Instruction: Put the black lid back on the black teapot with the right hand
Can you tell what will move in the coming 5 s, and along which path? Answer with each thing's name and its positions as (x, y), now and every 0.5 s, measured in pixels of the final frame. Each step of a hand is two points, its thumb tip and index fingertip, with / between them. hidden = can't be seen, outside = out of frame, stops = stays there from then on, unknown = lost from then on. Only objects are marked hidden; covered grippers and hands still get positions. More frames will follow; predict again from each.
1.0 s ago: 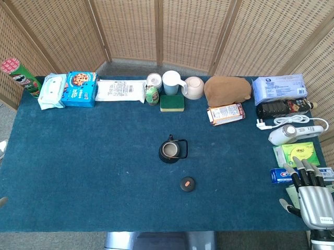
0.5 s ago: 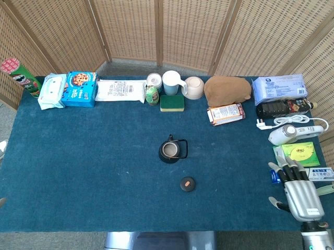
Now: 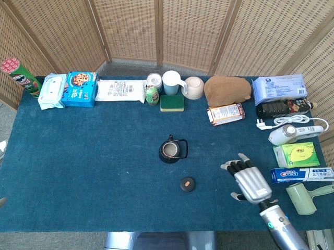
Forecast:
black teapot lid: (187, 184) (187, 184) (187, 184) (187, 184) (187, 184) (187, 184) (186, 184) (192, 177) (196, 158) (185, 149) (173, 147)
right robot hand: (232, 194)/(221, 167) (211, 199)/(199, 174) (201, 196)/(191, 173) (195, 195)/(187, 173) (193, 194)/(185, 173) (190, 193)/(184, 176) (189, 193)/(184, 176) (195, 186)/(190, 169) (198, 168)/(194, 150) (187, 159)/(183, 141) (176, 156)/(172, 138)

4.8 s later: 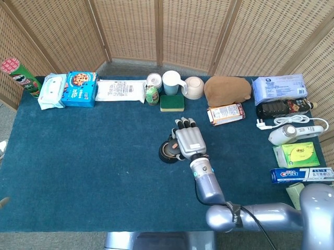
right robot hand: (177, 155)/(174, 137) (174, 156)/(170, 139) (171, 157)/(168, 140) (172, 156)/(168, 138) (170, 158)/(163, 134) (171, 146)/(162, 119) (171, 146)/(163, 120) (171, 144)/(165, 120) (168, 145)/(163, 121) (184, 149)/(180, 123) (214, 153)/(212, 125)

